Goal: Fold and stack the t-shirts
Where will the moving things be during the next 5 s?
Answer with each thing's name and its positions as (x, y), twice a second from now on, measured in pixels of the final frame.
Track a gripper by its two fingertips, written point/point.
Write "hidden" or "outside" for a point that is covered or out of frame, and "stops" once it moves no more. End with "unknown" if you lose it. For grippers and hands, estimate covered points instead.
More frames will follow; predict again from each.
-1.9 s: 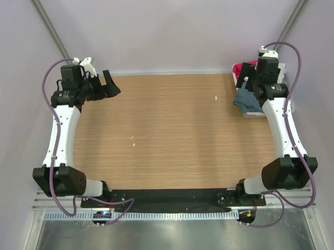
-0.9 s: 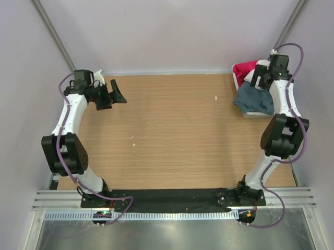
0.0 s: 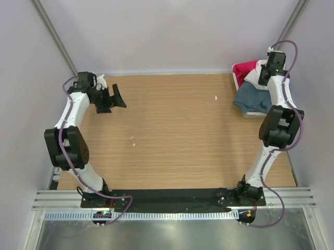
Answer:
white t-shirt: (262, 76) (265, 73) (196, 84) (147, 139) (138, 154) (138, 154) (138, 154) (139, 153) (151, 139) (164, 125) (166, 127)
robot's left gripper: (112, 112)/(126, 106) (108, 109)/(123, 105) (104, 114)/(120, 111) (107, 120)/(123, 117) (107, 132)/(122, 136) (94, 143)/(109, 150) (102, 145)/(111, 149) (111, 142)/(111, 142) (128, 93)/(128, 93) (152, 122)/(158, 126) (132, 121)/(143, 130)
robot's right gripper: (265, 82)/(265, 82) (266, 60)/(266, 60) (200, 43)/(200, 43) (197, 101)/(213, 90) (186, 138)/(193, 123) (181, 125)/(189, 109) (183, 122)/(191, 106) (185, 119)/(195, 103) (195, 109)/(207, 95) (210, 103)/(225, 91) (202, 113)/(212, 101)

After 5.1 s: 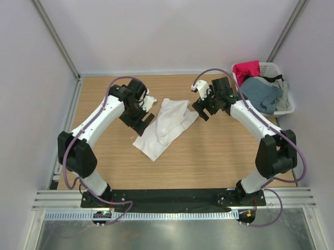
white t-shirt: (166, 127) (166, 127) (166, 127) (165, 126) (162, 121) (163, 113) (168, 115) (171, 109) (167, 86) (168, 95) (170, 111)
robot's left gripper: (131, 126)/(142, 135) (133, 140)/(143, 147) (134, 140)/(142, 146) (136, 142)/(136, 142) (131, 129)/(131, 129) (118, 100)/(118, 100) (112, 85)/(112, 85) (118, 73)/(118, 73) (108, 71)/(108, 71) (103, 105)/(119, 114) (120, 101)/(132, 108)
robot's right gripper: (201, 115)/(211, 103) (184, 113)/(192, 100) (179, 113)/(187, 101) (175, 116)/(181, 108) (180, 109)/(180, 109) (195, 83)/(195, 83) (203, 77)/(203, 76) (212, 63)/(212, 63) (216, 60)/(217, 59) (204, 110)/(211, 106) (194, 99)/(201, 97)

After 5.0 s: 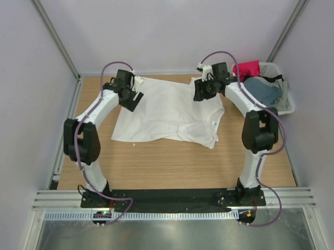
white t-shirt: (170, 111) (170, 111) (168, 115) (166, 124) stops
robot's left gripper: (120, 101)/(132, 108) (126, 114)/(137, 119) (127, 133)/(137, 138) (126, 151)/(137, 155) (117, 111)/(130, 116) (109, 103)/(122, 104) (116, 103)/(128, 104) (117, 107)/(128, 107) (112, 106)/(124, 107) (108, 101)/(118, 101) (113, 99)/(121, 99)
robot's right gripper: (194, 99)/(201, 97) (194, 110)/(200, 108) (197, 126)/(203, 125) (202, 137)/(208, 136) (197, 81)/(205, 79) (198, 81)/(205, 80) (198, 79)/(205, 79) (196, 79)/(203, 79) (198, 80)/(199, 80) stops

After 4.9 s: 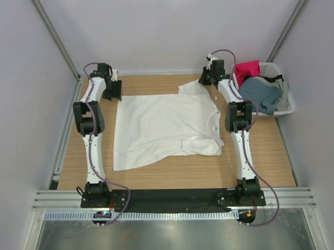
white t-shirt: (165, 127) (165, 127) (165, 127) (170, 108) (175, 107) (176, 129) (174, 151) (172, 152) (174, 134) (175, 123) (174, 129)
robot's left gripper: (113, 100)/(121, 100) (119, 97)/(123, 97) (124, 98)/(124, 98) (115, 79)/(115, 79) (102, 86)/(102, 86) (73, 85)/(73, 85) (105, 107)/(105, 107) (120, 112)/(120, 112) (123, 92)/(123, 92) (122, 83)/(122, 83) (127, 97)/(127, 97)
robot's right gripper: (198, 81)/(198, 81) (198, 81)/(198, 81) (200, 82)/(200, 82) (217, 54)/(217, 54) (245, 72)/(245, 72) (297, 64)/(297, 64) (230, 82)/(230, 82) (208, 89)/(208, 89) (207, 70)/(207, 70) (210, 72)/(210, 72) (212, 83)/(212, 83)

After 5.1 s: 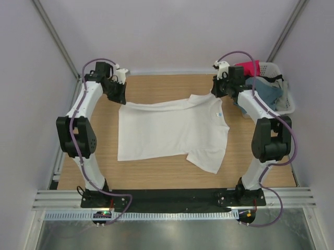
white t-shirt: (174, 131) (174, 132) (174, 133) (174, 133) (174, 133) (174, 133) (174, 133) (174, 133) (173, 132) (171, 129) (169, 120)
robot's left gripper: (126, 103)/(126, 103) (123, 106)/(123, 106) (123, 118)/(123, 118) (120, 119)/(125, 120) (127, 122)/(132, 121) (128, 123)/(132, 123) (128, 125)/(132, 124) (127, 121)/(131, 120) (125, 120)/(129, 119) (123, 113)/(127, 113) (122, 104)/(128, 104)
robot's right gripper: (213, 91)/(213, 91) (214, 98)/(214, 98) (213, 108)/(213, 108) (211, 105)/(216, 103) (201, 105)/(205, 104) (192, 110)/(197, 108) (190, 115)/(193, 114) (185, 129)/(188, 127) (201, 106)/(205, 106) (205, 106)/(210, 105) (204, 97)/(210, 96)

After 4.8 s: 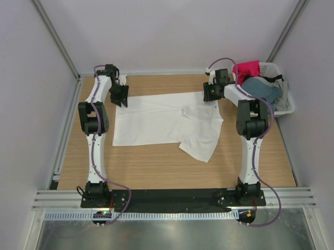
white t-shirt: (169, 122) (169, 116) (169, 116) (169, 116) (169, 116) (169, 116) (169, 116) (169, 116) (169, 116) (168, 115) (167, 110)
robot's left gripper: (122, 107)/(127, 107) (124, 99)/(133, 100) (118, 78)/(132, 82) (118, 117)/(132, 118) (107, 134)/(122, 136) (103, 133)/(118, 136) (104, 133)/(118, 136) (103, 139)/(116, 140) (112, 138)/(118, 138) (116, 137)/(116, 137) (116, 123)/(116, 123)
robot's right gripper: (205, 100)/(210, 99) (205, 95)/(210, 94) (210, 88)/(216, 84) (204, 151)/(207, 141) (207, 164)/(209, 153) (204, 159)/(206, 149) (203, 157)/(204, 151) (204, 153)/(204, 153) (204, 153)/(204, 153) (206, 151)/(206, 151) (208, 115)/(208, 115)

